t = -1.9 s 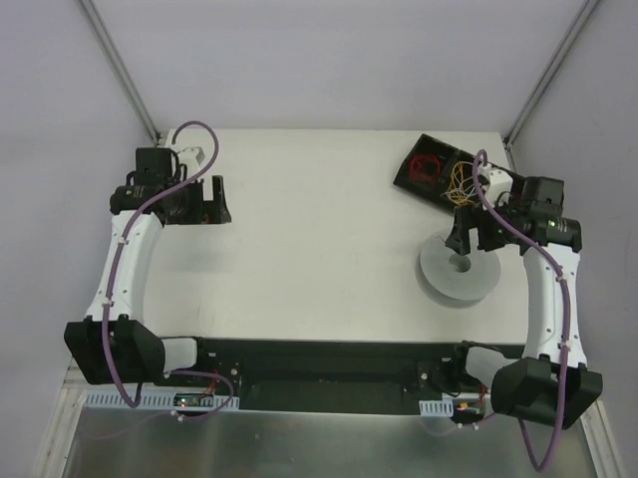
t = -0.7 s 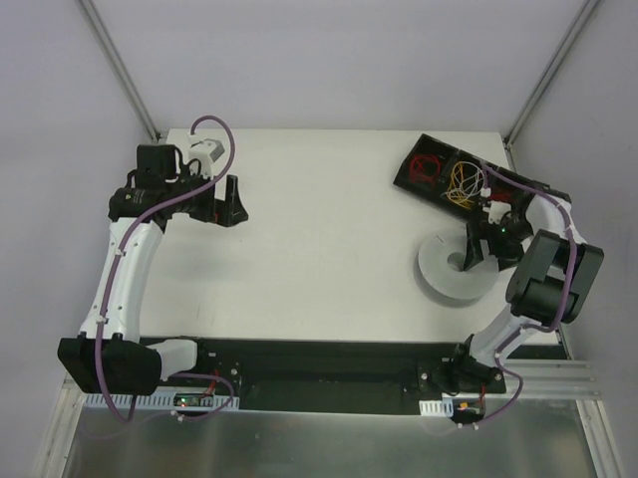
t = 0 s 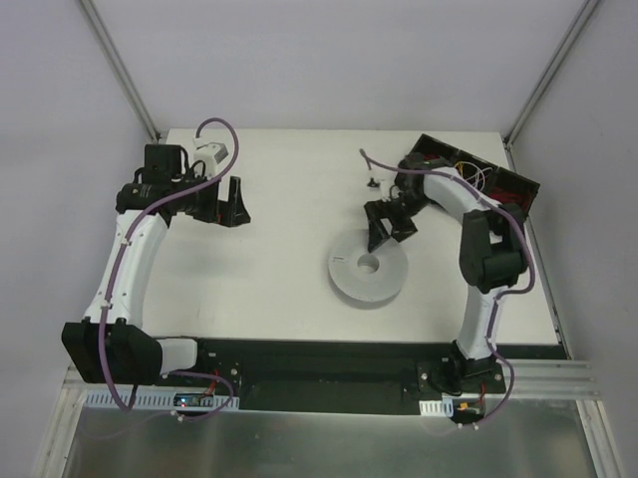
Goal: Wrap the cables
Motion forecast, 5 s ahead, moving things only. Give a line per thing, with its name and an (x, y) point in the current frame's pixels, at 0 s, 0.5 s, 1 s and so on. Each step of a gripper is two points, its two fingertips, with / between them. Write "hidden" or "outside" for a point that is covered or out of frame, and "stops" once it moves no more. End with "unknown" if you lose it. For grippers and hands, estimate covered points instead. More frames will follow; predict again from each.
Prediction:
translucent white spool: (368, 267) (344, 272) stops
thin dark wire: hidden hidden hidden hidden hidden hidden (538, 171) (536, 150) (542, 118) (499, 90) (436, 88)
robot's left gripper: (220, 209)/(250, 217) (223, 206)/(252, 214) (230, 194)/(256, 210) (235, 196)/(260, 207) (234, 197)/(261, 207) (233, 198)/(260, 207) (232, 198)/(259, 207) (229, 195)/(258, 204) (227, 187)/(256, 195) (231, 173)/(259, 183) (251, 164)/(271, 182)
robot's right gripper: (371, 251)/(390, 246) (386, 205)/(407, 198) (506, 199)/(531, 194) (520, 201)/(535, 200) (528, 192)/(539, 190) (526, 197)/(527, 196) (552, 157)/(552, 157) (577, 104)/(577, 104) (613, 36)/(613, 36) (545, 1)/(545, 1) (452, 12)/(452, 11)

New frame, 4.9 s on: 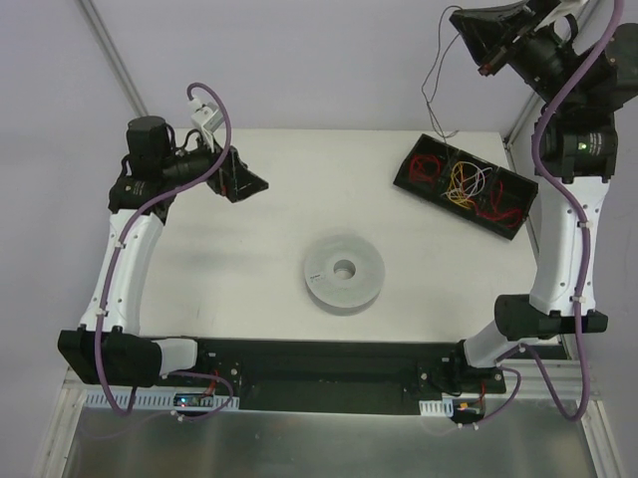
thin dark wire: (438, 88) (424, 91) (404, 116) (396, 131) (391, 138) (387, 140) (386, 138) (358, 123) (332, 128) (319, 155) (308, 168)
red wire: (497, 207) (492, 207) (489, 207) (488, 207) (487, 207) (482, 205) hidden (505, 204) (505, 204) (503, 206) (501, 208)
robot's left gripper: (248, 164)/(269, 182) (293, 170)/(307, 195) (362, 90)/(378, 114) (406, 124)/(410, 145) (409, 126)/(410, 127) (411, 116)/(411, 117) (411, 117)/(411, 118) (384, 100)/(384, 100) (346, 82)/(346, 83) (338, 133)/(339, 133) (327, 143)/(328, 144)
robot's right gripper: (455, 13)/(455, 13) (436, 10)/(437, 10) (418, 54)/(418, 54) (409, 73)/(409, 73) (435, 119)/(461, 105) (434, 211)/(455, 193) (426, 213)/(433, 202) (470, 204)/(470, 204) (525, 164)/(525, 164) (501, 184)/(501, 184) (492, 197)/(510, 191)

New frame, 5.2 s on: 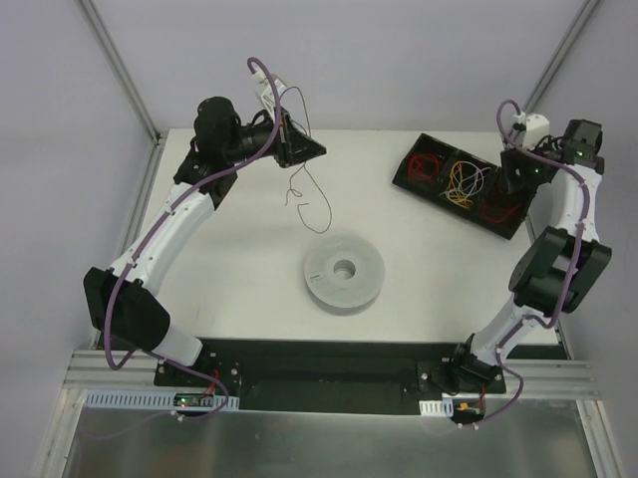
thin dark wire: (305, 169) (307, 170) (306, 166) (306, 166) (312, 178) (309, 180) (308, 184) (308, 187) (310, 186) (318, 186) (311, 210)
robot's left gripper: (325, 146)/(326, 147) (325, 145)/(326, 145) (326, 141)/(326, 141) (306, 129)/(315, 128) (249, 160)/(255, 152) (285, 182)/(290, 178) (292, 187)/(297, 183) (298, 188)/(299, 188) (300, 185)/(301, 184) (301, 137)/(301, 137) (302, 171)/(303, 172)
robot's right gripper: (500, 182)/(524, 173) (399, 189)/(417, 162) (331, 213)/(341, 186) (319, 191)/(319, 191) (318, 156)/(318, 156) (309, 160)/(309, 160) (309, 164)/(309, 164) (308, 166)/(308, 166) (309, 168)/(309, 168) (371, 165)/(380, 167) (359, 190)/(377, 172)

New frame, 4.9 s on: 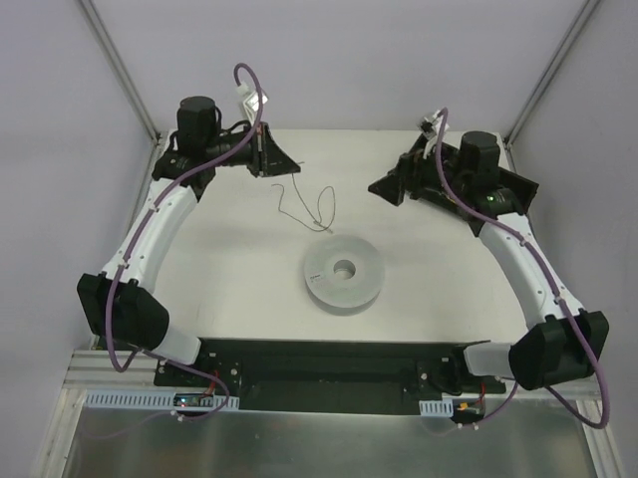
thin dark wire: (311, 208) (310, 218) (312, 221) (313, 224) (314, 225) (314, 225) (317, 225) (317, 225) (328, 216) (340, 207) (363, 204)
robot's left gripper: (301, 165)/(301, 165) (296, 178)/(297, 178) (291, 217)/(292, 218) (294, 225)/(295, 226) (297, 225)/(298, 226) (299, 226)/(299, 226) (299, 226)/(300, 227) (300, 226)/(300, 227) (297, 224)/(303, 229) (269, 228)/(284, 224) (309, 270)/(321, 263)
robot's right gripper: (368, 188)/(387, 174) (300, 236)/(306, 210) (307, 204)/(307, 204) (319, 218)/(319, 218) (316, 228)/(317, 214) (300, 241)/(299, 221) (302, 229)/(301, 220) (301, 227)/(301, 222) (301, 225)/(301, 225) (368, 170)/(369, 170) (423, 140)/(423, 140)

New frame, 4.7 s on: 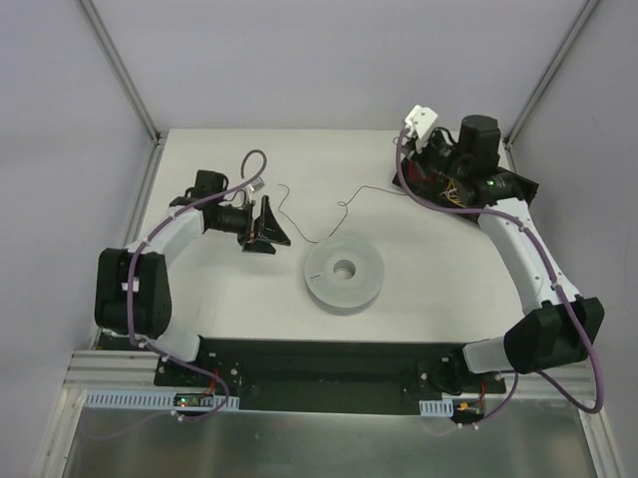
translucent white spool: (344, 272) (340, 260) (336, 248) (331, 260) (327, 275) (322, 274) (317, 272) (312, 272) stops
thin dark wire: (344, 203) (375, 205) (407, 207) (409, 216) (397, 225) (375, 237) (368, 244) (365, 243) stops
robot's left gripper: (278, 248)/(291, 240) (315, 271)/(324, 264) (322, 240)/(322, 240) (312, 276)/(312, 279) (305, 260)/(308, 293) (281, 218)/(290, 252) (301, 227)/(301, 256) (312, 243)/(310, 262) (314, 248)/(312, 261) (315, 245)/(314, 257) (317, 246)/(316, 257)
robot's right gripper: (400, 149)/(400, 149) (435, 135)/(435, 135) (452, 118)/(452, 118) (415, 181)/(415, 181) (395, 209)/(396, 209) (367, 253)/(367, 253) (345, 265)/(345, 265) (324, 262)/(324, 262) (321, 259)/(321, 259) (317, 252)/(317, 252) (316, 253)/(316, 253)

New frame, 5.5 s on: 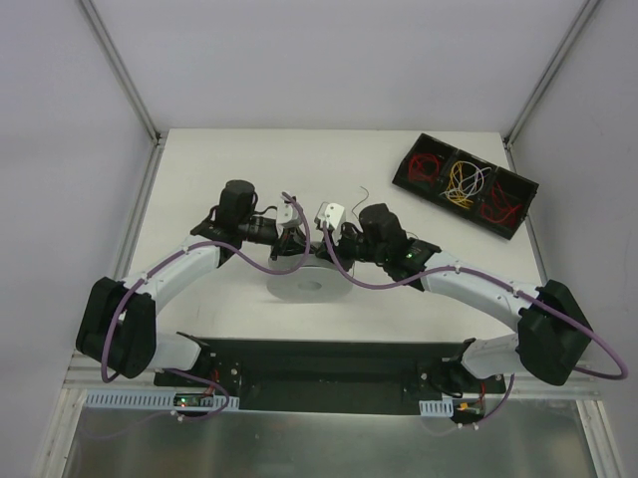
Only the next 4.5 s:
robot's left gripper: (317, 247)/(317, 249) (317, 246)/(317, 248) (318, 246)/(318, 253) (321, 244)/(321, 251) (318, 243)/(318, 244) (317, 242)/(317, 244) (314, 239)/(314, 241) (315, 241)/(315, 243) (315, 242)/(315, 244) (317, 231)/(317, 247)
robot's right gripper: (316, 253)/(316, 253) (328, 254)/(328, 254) (328, 253)/(328, 253) (326, 253)/(326, 253) (327, 252)/(327, 252) (329, 251)/(329, 251) (340, 257)/(343, 251) (329, 250)/(340, 228) (326, 250)/(329, 244) (327, 251)/(327, 250)

